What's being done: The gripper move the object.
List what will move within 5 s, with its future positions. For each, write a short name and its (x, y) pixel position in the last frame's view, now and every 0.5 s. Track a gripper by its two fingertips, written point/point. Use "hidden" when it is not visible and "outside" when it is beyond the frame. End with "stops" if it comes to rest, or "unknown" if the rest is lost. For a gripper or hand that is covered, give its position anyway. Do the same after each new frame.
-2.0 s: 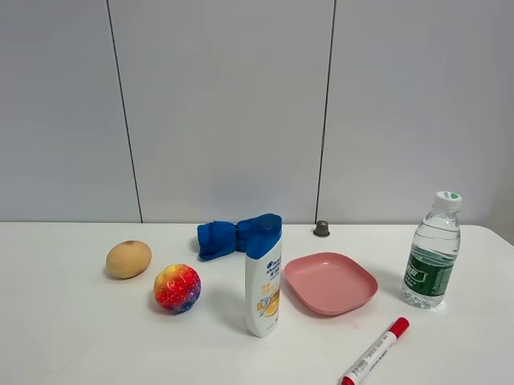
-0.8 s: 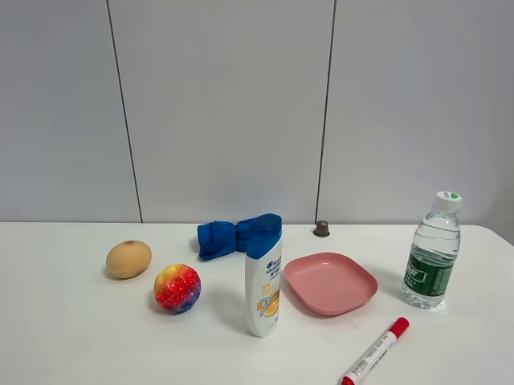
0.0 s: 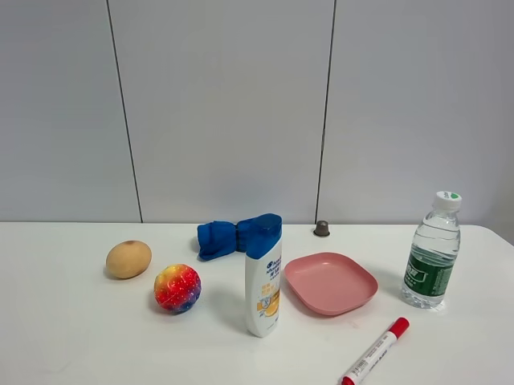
rolled blue cloth: (234, 237) (234, 237) (234, 237) (234, 237) (234, 237) (234, 237) (234, 237) (234, 218) (233, 193) (232, 168) (183, 174)
black robot gripper: outside outside (61, 102)/(67, 95) (122, 147)/(127, 138) (183, 193)/(186, 181) (244, 238)/(246, 224) (244, 248)/(244, 236) (241, 230)/(240, 219) (238, 203)/(236, 193) (235, 176)/(232, 167) (184, 182)/(176, 174)

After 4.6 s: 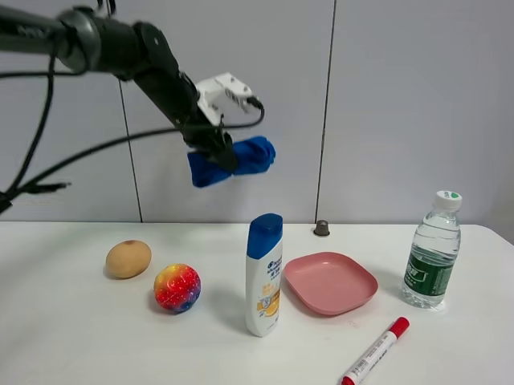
rolled blue cloth: (231, 161) (164, 179) (98, 197) (31, 215) (39, 267) (55, 288) (73, 298) (86, 313) (102, 332) stops
black robot gripper: (234, 168)/(230, 160) (165, 187)/(155, 180) (96, 206)/(80, 201) (27, 225)/(5, 221) (58, 266)/(31, 268) (81, 284)/(52, 289) (98, 294)/(68, 299) (112, 307)/(81, 315) (129, 278)/(69, 298) (86, 114)/(18, 130) outside

